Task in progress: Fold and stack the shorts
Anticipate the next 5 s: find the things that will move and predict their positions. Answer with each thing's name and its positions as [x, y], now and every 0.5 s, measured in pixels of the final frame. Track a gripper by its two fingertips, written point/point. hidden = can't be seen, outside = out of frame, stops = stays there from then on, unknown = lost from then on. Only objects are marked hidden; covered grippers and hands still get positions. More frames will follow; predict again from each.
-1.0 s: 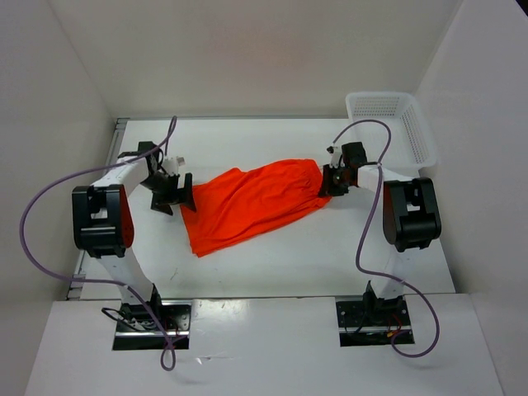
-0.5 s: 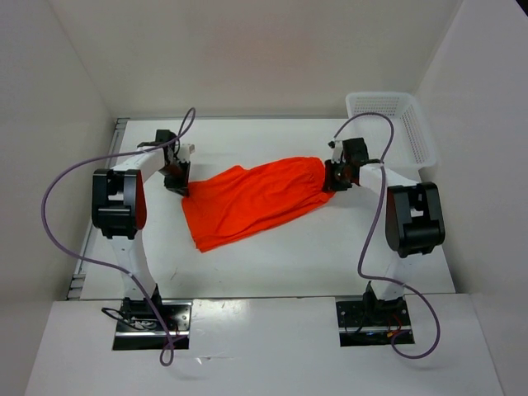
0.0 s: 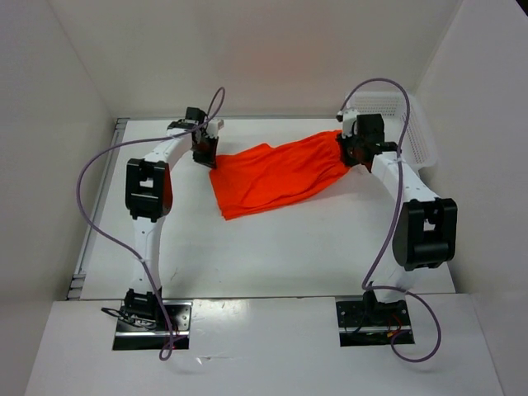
orange shorts: [276, 174] [259, 185] [252, 184] [251, 184] [251, 184] [249, 187] [245, 195] stops
robot's left gripper: [215, 167]/[215, 167] [223, 166]/[224, 166] [212, 161]/[221, 162] [190, 138]/[210, 141] [228, 180]/[242, 184] [225, 183]/[225, 183] [214, 199]/[223, 200] [208, 180]/[228, 183] [202, 205]/[223, 207] [207, 213]/[216, 214] [205, 217]/[215, 218]
robot's right gripper: [342, 159]/[344, 158] [257, 179]/[258, 176] [221, 188]/[229, 170] [248, 181]/[260, 165] [281, 196]/[289, 186] [285, 200]/[285, 200] [277, 227]/[283, 217] [265, 171]/[275, 161] [270, 163]/[283, 161] [270, 163]/[277, 163] [272, 154]/[272, 154]

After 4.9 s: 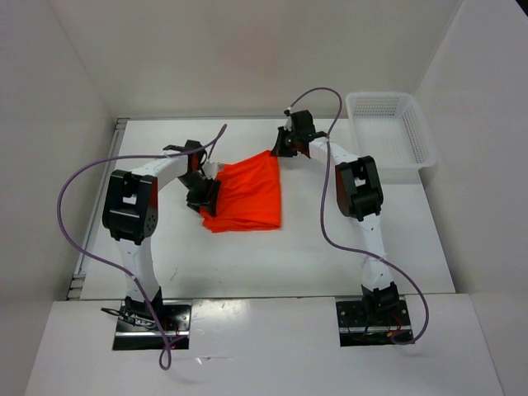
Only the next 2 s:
robot's left gripper: [206, 216]/[215, 217] [199, 205]/[220, 207] [147, 150]/[171, 148] [172, 165]/[193, 165] [152, 159]/[177, 160]
robot's right gripper: [272, 154]/[272, 154] [268, 147]/[286, 146] [320, 142]/[344, 137] [330, 180]/[354, 169] [331, 187]/[355, 176]

